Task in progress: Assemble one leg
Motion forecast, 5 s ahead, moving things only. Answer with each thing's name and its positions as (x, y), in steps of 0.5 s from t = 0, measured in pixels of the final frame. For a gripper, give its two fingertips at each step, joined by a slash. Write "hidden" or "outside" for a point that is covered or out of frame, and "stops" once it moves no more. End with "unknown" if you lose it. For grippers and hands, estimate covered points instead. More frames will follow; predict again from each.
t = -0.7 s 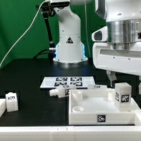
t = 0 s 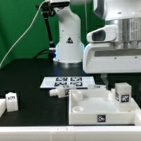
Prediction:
gripper: (111, 90)/(138, 90) (115, 91)/(137, 90) (120, 91)/(131, 90) (117, 90)/(128, 92) (119, 89)/(127, 92) (114, 88)/(134, 93) (110, 90)/(136, 92) (111, 92)/(137, 90) (118, 91)/(129, 91) (117, 91)/(129, 91) (119, 90)/(128, 92)

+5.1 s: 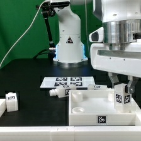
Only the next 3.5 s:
white table leg with tags: (123, 98) (123, 99) (124, 99) (124, 99) (123, 99) (121, 99) (119, 99) (112, 98)
white square tabletop: (102, 107) (102, 106) (102, 106) (102, 106) (101, 106) (99, 106) (98, 105) (96, 104)
gripper: (119, 90)/(128, 92) (120, 90)/(127, 92) (114, 88)/(138, 91) (112, 90)/(139, 90) (112, 91)/(135, 89) (118, 91)/(129, 90) (116, 90)/(127, 91) (107, 89)/(117, 91)

